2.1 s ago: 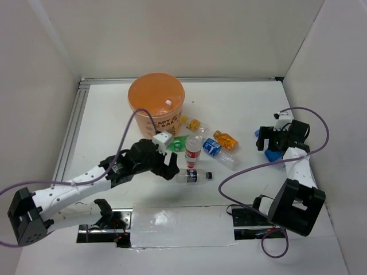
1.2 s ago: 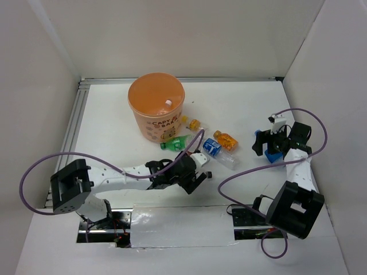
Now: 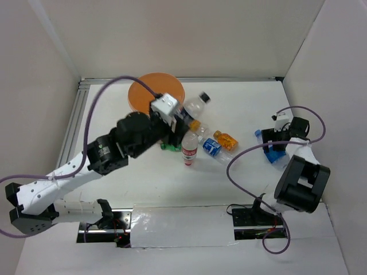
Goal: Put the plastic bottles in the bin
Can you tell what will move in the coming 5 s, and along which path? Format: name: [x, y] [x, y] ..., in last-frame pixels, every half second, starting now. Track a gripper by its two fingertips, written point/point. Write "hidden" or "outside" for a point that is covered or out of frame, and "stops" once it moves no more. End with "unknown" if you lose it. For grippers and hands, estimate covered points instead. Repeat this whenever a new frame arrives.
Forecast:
clear bottle with black cap: [191, 110] [161, 83] hidden [151, 113] hidden hidden hidden hidden hidden hidden hidden
blue-label bottle with blue cap: [272, 150] [274, 147] [246, 100] [175, 69] [158, 105] [157, 108] [157, 108] hidden [156, 108] stops
red-label bottle: [190, 149] [190, 149] [190, 149] [190, 149] [190, 149] [188, 147] [195, 127] [165, 92] [155, 100] [169, 104] hidden
orange bottle: [226, 140] [226, 140] [226, 140] [226, 140] [226, 140] [226, 140] [226, 140] [226, 141] [225, 137] [213, 115] [178, 80]
robot's left gripper: [174, 116]/[190, 127] [145, 92]/[161, 94] [154, 103]/[174, 112] [164, 161]/[177, 177] [173, 153]/[190, 164] [180, 141]/[196, 147] [192, 130]/[201, 134] [148, 79]/[159, 79] [143, 97]/[164, 99] [176, 137]/[188, 154] [176, 135]/[185, 151]
robot's right gripper: [264, 148]/[282, 145] [269, 146]/[274, 145] [244, 104]/[247, 101] [167, 67]/[169, 61] [170, 82]/[179, 71] [217, 130]/[227, 121] [228, 143]/[241, 134] [226, 145]/[239, 137] [223, 145]/[231, 139] [222, 110]/[229, 103] [170, 86]/[174, 73]

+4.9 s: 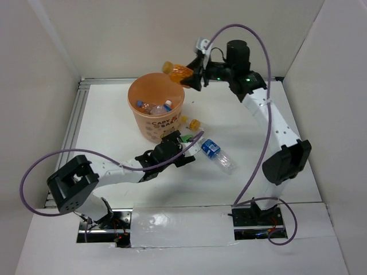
orange bottle: [180, 74] [171, 100] [169, 103] stops
green bottle: [178, 143] [178, 142] [178, 141] [182, 118] [163, 83] [155, 92] [152, 95] [151, 96] stops
blue-label bottle with white cap: [217, 155] [217, 155] [217, 155] [217, 155] [216, 154] [215, 153] [206, 96] [163, 88] [149, 85] stops
robot's left gripper: [176, 136]/[186, 152] [176, 134]/[184, 150] [182, 133]/[186, 143] [183, 123]/[191, 134] [145, 73]/[160, 75] [142, 81]/[163, 86] [146, 142]/[163, 147] [144, 160]/[159, 160] [146, 163]/[162, 165] [148, 166]/[164, 168] [147, 166]/[164, 167]
robot's right gripper: [181, 81]/[185, 69] [172, 99]/[178, 84] [218, 122]/[228, 109] [231, 149]/[242, 139] [215, 156]/[225, 146] [215, 154]/[220, 150] [220, 102]/[225, 94] [154, 84]/[156, 74] [181, 73]/[188, 61] [197, 114]/[205, 101] [193, 133]/[200, 122]

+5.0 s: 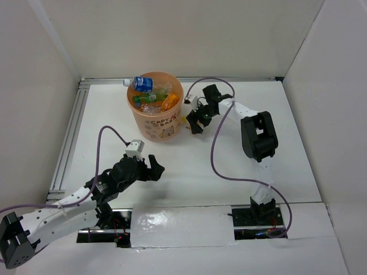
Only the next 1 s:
small bottle with yellow cap: [194, 125] [218, 106] [164, 92]
robot's right gripper: [193, 133]/[200, 123] [216, 113]/[222, 105] [168, 103]/[169, 88]

